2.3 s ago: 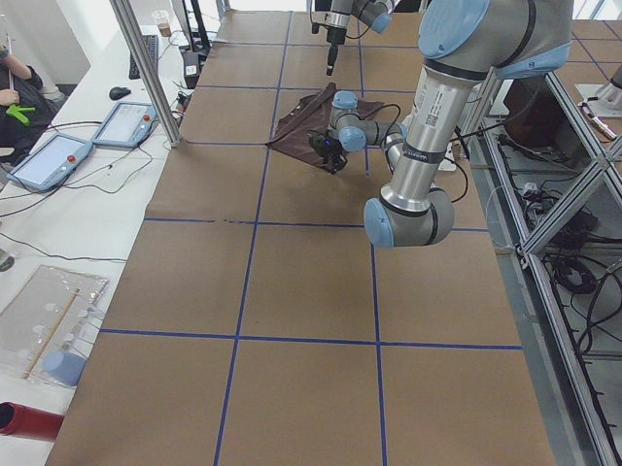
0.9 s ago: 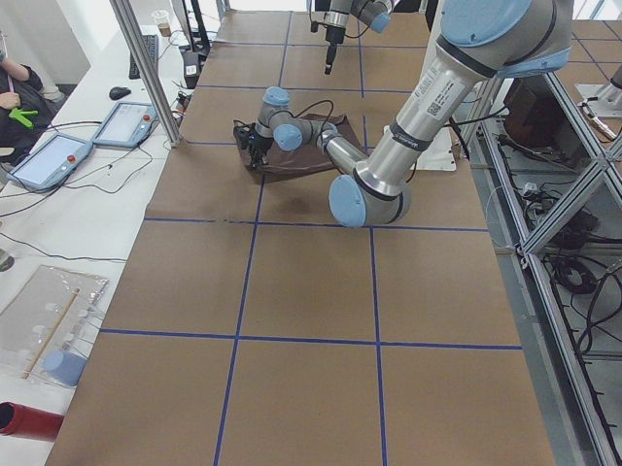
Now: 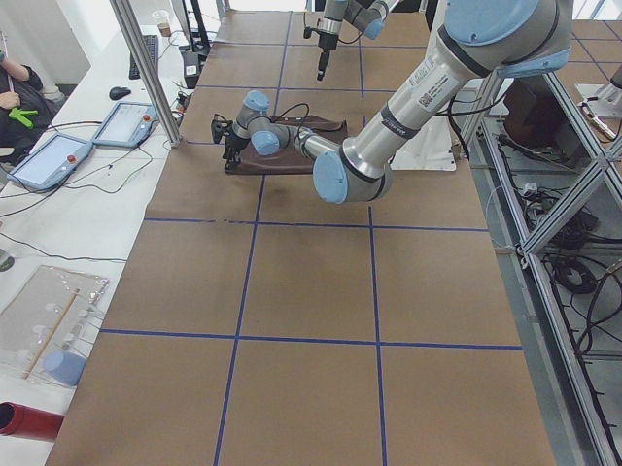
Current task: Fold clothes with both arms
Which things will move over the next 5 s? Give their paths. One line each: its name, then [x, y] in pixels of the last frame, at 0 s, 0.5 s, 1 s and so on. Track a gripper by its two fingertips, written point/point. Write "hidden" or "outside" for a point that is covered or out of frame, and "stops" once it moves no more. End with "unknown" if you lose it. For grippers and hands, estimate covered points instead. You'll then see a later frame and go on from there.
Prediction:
robot's left gripper: [228, 168]/[227, 160] [230, 167]/[228, 149] [247, 154]/[246, 135] [251, 154]/[250, 135] stops
robot's right gripper: [321, 80]/[323, 76] [315, 94]/[317, 86] [321, 119]/[320, 107] [330, 130]/[329, 116] [329, 131]/[328, 116] [329, 130]/[327, 114] [328, 131]/[325, 116] [326, 132]/[324, 116] [324, 130]/[322, 114] [319, 124]/[317, 108] [319, 111]/[317, 96]

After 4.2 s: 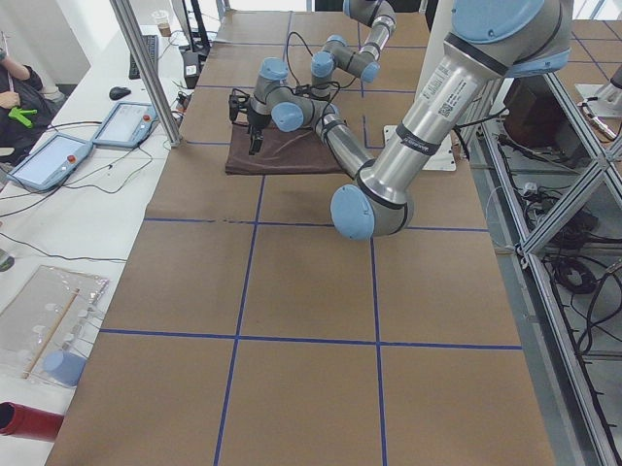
robot's left gripper: [251, 154]/[250, 135] [251, 153]/[250, 134] [252, 151]/[251, 132] [254, 151]/[253, 132] [294, 151]/[287, 132] [337, 162]/[324, 146] [354, 171]/[340, 158] [355, 173]/[342, 160] [352, 173]/[341, 163] [349, 171]/[344, 166] [348, 163]/[348, 163]
robot's right gripper: [322, 128]/[320, 112] [318, 120]/[316, 104] [318, 107]/[315, 92] [308, 106]/[306, 92] [310, 103]/[309, 91] [317, 95]/[318, 86] stops

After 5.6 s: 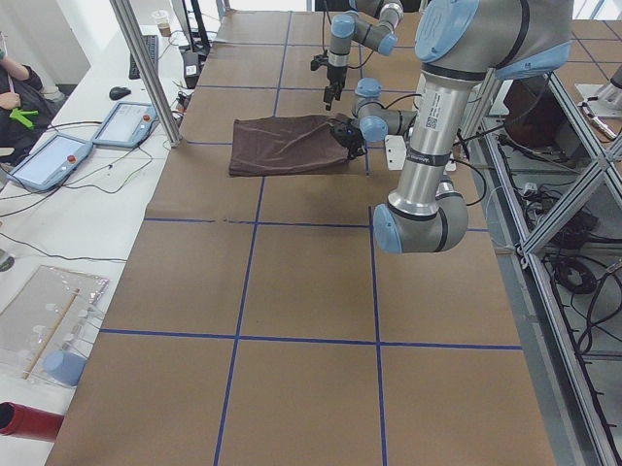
robot's right gripper: [330, 111]/[339, 102] [337, 121]/[347, 111] [336, 125]/[346, 114] [335, 127]/[346, 116] [336, 127]/[345, 118] [338, 126]/[342, 122] [338, 124]/[338, 124] [334, 126]/[339, 121] [337, 129]/[347, 118] [343, 132]/[352, 120] [343, 132]/[353, 121]

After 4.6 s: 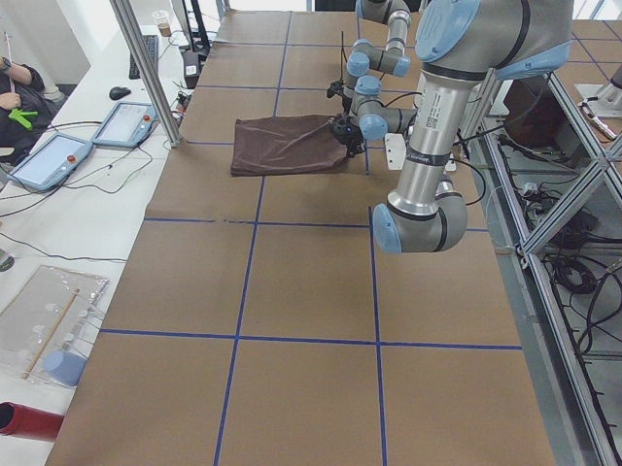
dark brown garment: [291, 146] [291, 146] [291, 145] [292, 145] [293, 144] [300, 144] [309, 145] [314, 146] [299, 148] [293, 148] [291, 148]
robot's left gripper: [349, 157]/[349, 156] [349, 157]/[349, 157] [349, 157]/[349, 157] [349, 156]/[349, 156] [349, 156]/[349, 156] [362, 150]/[361, 150] [380, 142]/[380, 142] [358, 143]/[358, 142] [317, 146]/[316, 146] [266, 174]/[261, 163] [248, 184]/[244, 165]
robot's right gripper: [343, 132]/[352, 121] [343, 132]/[353, 121] [343, 132]/[351, 123] [344, 128]/[345, 127] [342, 125]/[342, 125] [352, 118]/[353, 117] [365, 113]/[365, 113] [338, 111]/[339, 111] [299, 117]/[300, 116] [262, 121]/[266, 118] [248, 108]/[256, 99]

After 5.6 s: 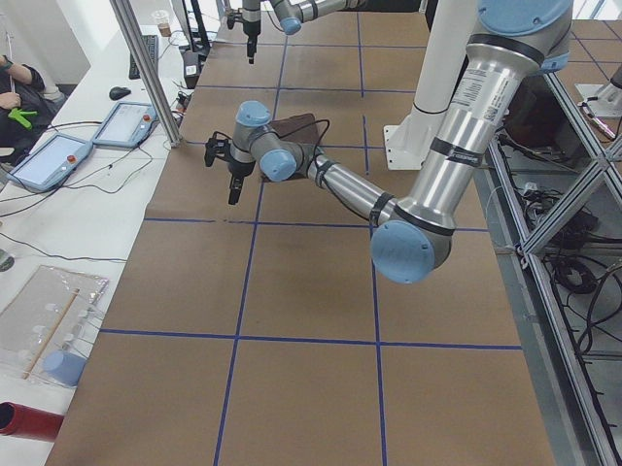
robot's left gripper: [230, 207]/[235, 185] [213, 277]/[233, 253] [234, 319]/[257, 292] [250, 343]/[269, 313] [260, 335]/[277, 304] [260, 334]/[276, 303] [262, 336]/[275, 303] [267, 339]/[275, 305] [273, 344]/[280, 310] stops
robot's right gripper: [255, 61]/[257, 51] [285, 27]/[283, 18] [303, 11]/[300, 3] [305, 11]/[303, 3] [310, 7]/[308, 0] [315, 6]/outside [315, 6]/outside [315, 6]/outside [314, 5]/outside [310, 5]/outside [309, 5]/outside

